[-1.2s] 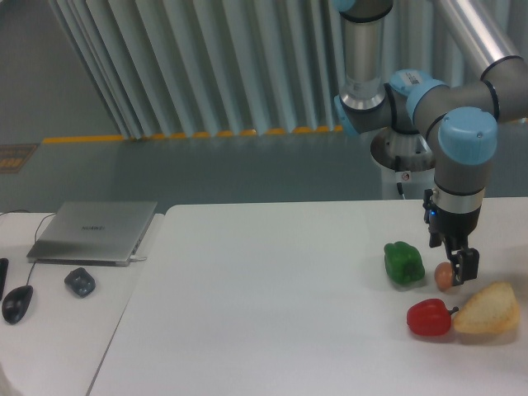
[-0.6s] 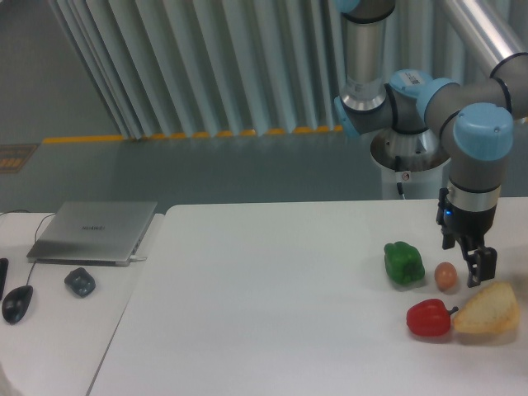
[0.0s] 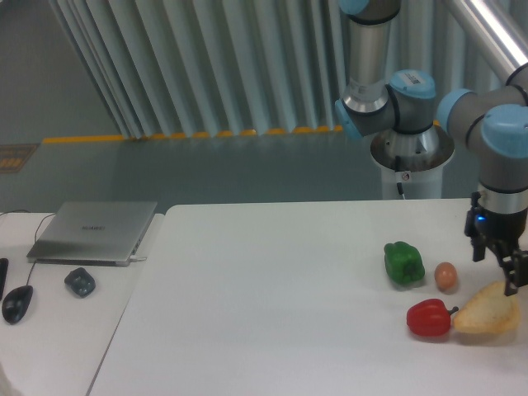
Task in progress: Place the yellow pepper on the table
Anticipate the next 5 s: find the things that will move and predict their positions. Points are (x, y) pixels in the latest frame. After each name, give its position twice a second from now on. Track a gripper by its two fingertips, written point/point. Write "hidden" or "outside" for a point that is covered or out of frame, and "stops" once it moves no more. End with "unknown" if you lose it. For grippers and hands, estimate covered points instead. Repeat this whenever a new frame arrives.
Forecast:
yellow bell pepper: hidden hidden hidden hidden hidden hidden hidden hidden hidden (481, 265) (453, 272)
gripper: (509, 292)/(478, 261) outside outside outside outside outside outside outside outside (506, 265)/(502, 260) (452, 274)/(447, 269)

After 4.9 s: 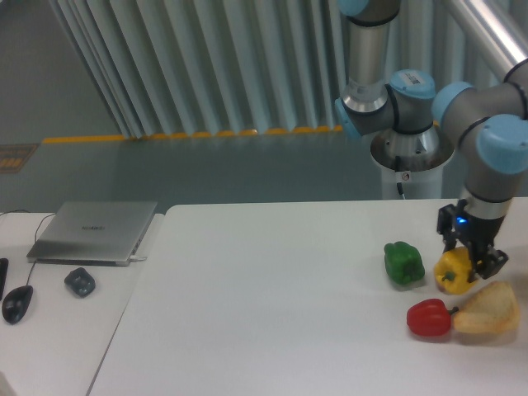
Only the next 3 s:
yellow bell pepper: (456, 271) (443, 278) (450, 289) stops
brown egg: (446, 276) hidden (436, 271) stops
gripper: (463, 271)/(458, 266) (448, 281)/(439, 273) (469, 289)/(440, 262) (473, 291)/(439, 260) (506, 292)/(468, 262) outside/(526, 248) outside

